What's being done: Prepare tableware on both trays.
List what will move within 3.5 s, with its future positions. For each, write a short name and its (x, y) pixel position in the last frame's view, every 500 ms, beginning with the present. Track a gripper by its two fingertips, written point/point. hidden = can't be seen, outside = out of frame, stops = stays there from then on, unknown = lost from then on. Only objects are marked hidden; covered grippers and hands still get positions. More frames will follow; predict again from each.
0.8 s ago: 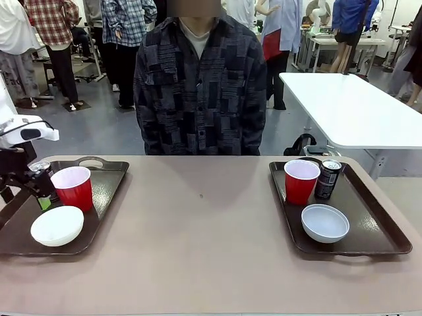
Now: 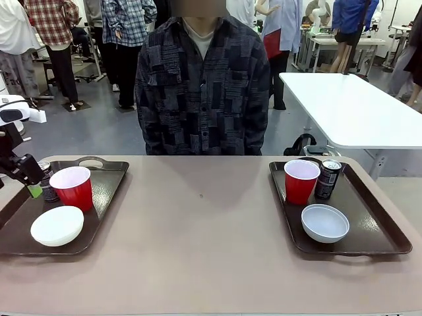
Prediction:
robot's left gripper: (39, 196)/(4, 190) (39, 196)/(4, 190) (39, 196)/(4, 191) (24, 184)/outside outside outside outside outside

